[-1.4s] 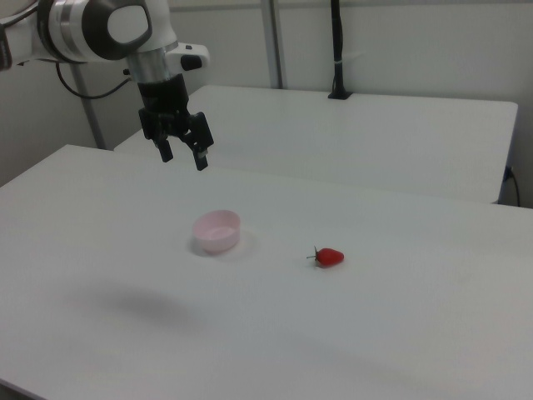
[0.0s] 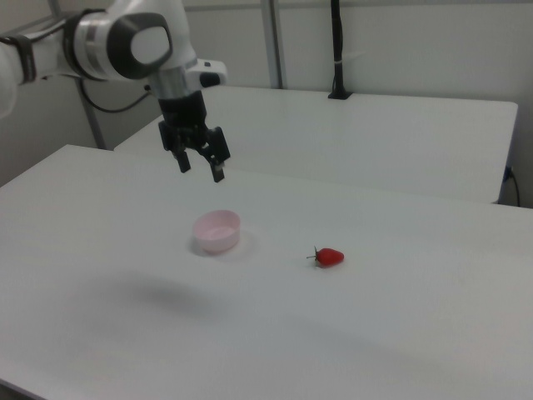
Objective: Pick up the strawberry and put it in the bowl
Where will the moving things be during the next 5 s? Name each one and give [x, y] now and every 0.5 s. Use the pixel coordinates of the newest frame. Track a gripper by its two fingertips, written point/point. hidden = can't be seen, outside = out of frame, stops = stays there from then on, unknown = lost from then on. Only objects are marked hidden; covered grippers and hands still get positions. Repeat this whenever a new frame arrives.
red strawberry: [328, 258] [328, 258] [328, 258] [328, 258] [328, 257] [316, 242] [305, 228] [264, 221] [214, 220] [222, 234] [222, 235]
gripper: [219, 179]/[188, 171] [258, 207]/[233, 192] [305, 236]/[290, 213] [329, 254]/[315, 230] [335, 266]/[321, 244] [335, 268]/[326, 253] [330, 247]/[320, 238] [251, 211]/[240, 206] [220, 224]/[208, 220] [229, 222]/[206, 215] [217, 195]/[191, 189]

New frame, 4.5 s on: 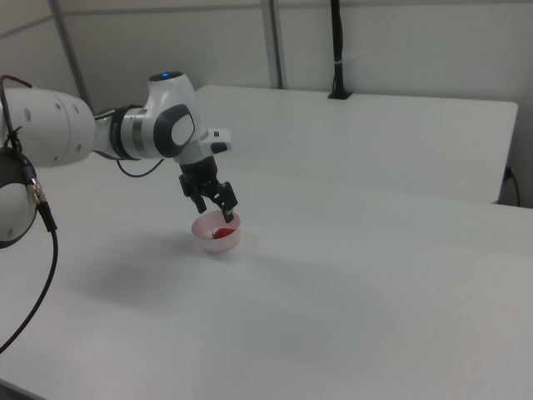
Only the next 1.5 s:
gripper: [230, 221]/[206, 213] [214, 192]/[188, 186] [199, 173]/[171, 167] unknown

